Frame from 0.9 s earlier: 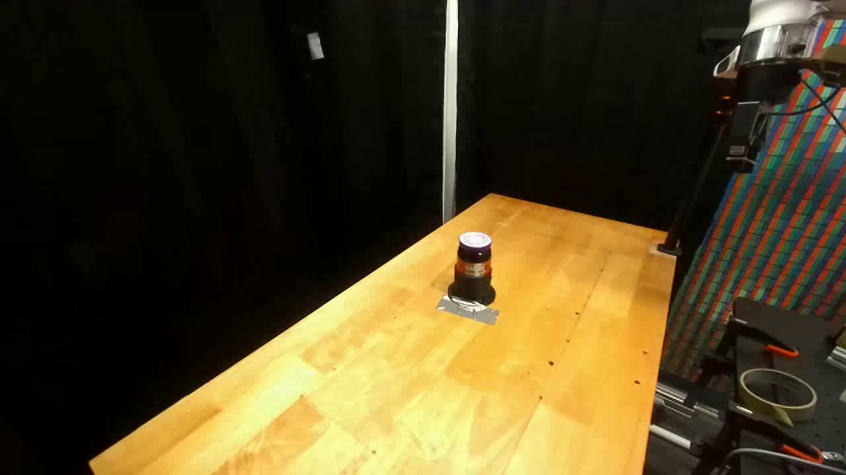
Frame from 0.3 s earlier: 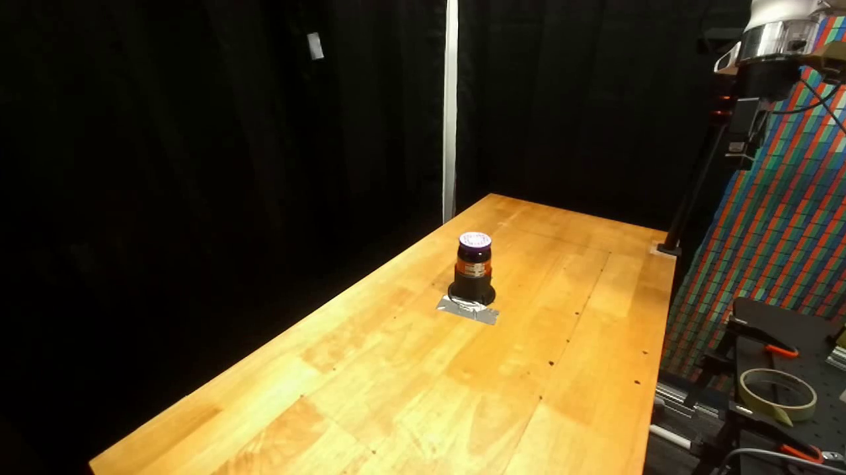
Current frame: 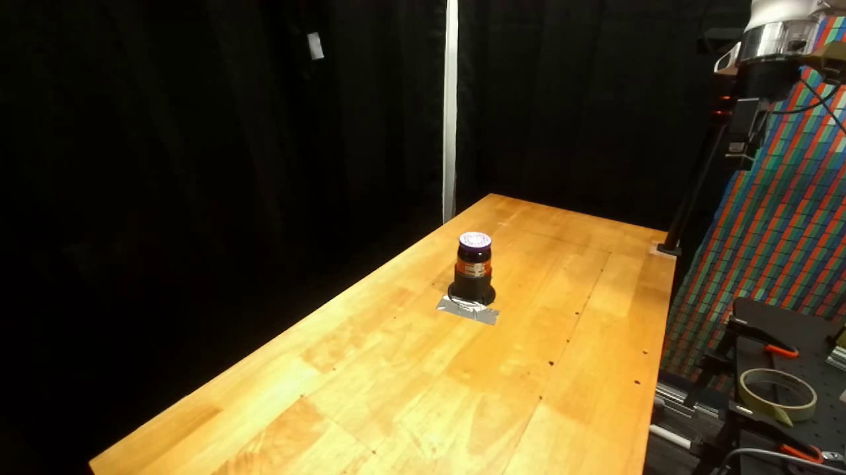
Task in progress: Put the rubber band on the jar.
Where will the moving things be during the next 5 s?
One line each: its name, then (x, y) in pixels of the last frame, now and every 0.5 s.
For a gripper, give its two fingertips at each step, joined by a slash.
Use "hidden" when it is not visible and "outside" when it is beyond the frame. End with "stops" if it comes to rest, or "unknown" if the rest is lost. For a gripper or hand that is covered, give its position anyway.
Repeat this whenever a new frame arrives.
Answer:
thin rubber band: (745, 153) (702, 167) (633, 182) (555, 195) (505, 209) (472, 225) (468, 233) (468, 242) (476, 248) (490, 252) (505, 255)
black robot gripper: (738, 168)/(752, 156) (693, 177)/(710, 165) (624, 190)/(642, 176) (544, 206)/(564, 191) (493, 222)/(515, 207) (460, 238)/(483, 223) (456, 245)/(480, 231) (456, 254)/(480, 240) (465, 260)/(488, 247) (481, 264)/(504, 250) (497, 267)/(519, 254)

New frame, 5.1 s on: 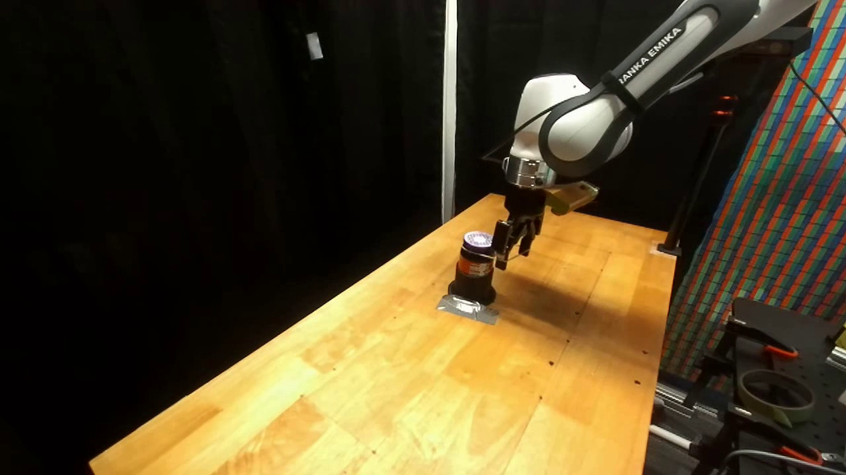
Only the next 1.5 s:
thin rubber band: (509, 256) (507, 232) (505, 208) (504, 186)
black robot gripper: (501, 268)/(524, 255) (493, 245)/(516, 233) (486, 223)/(508, 211) (478, 202)/(501, 191)

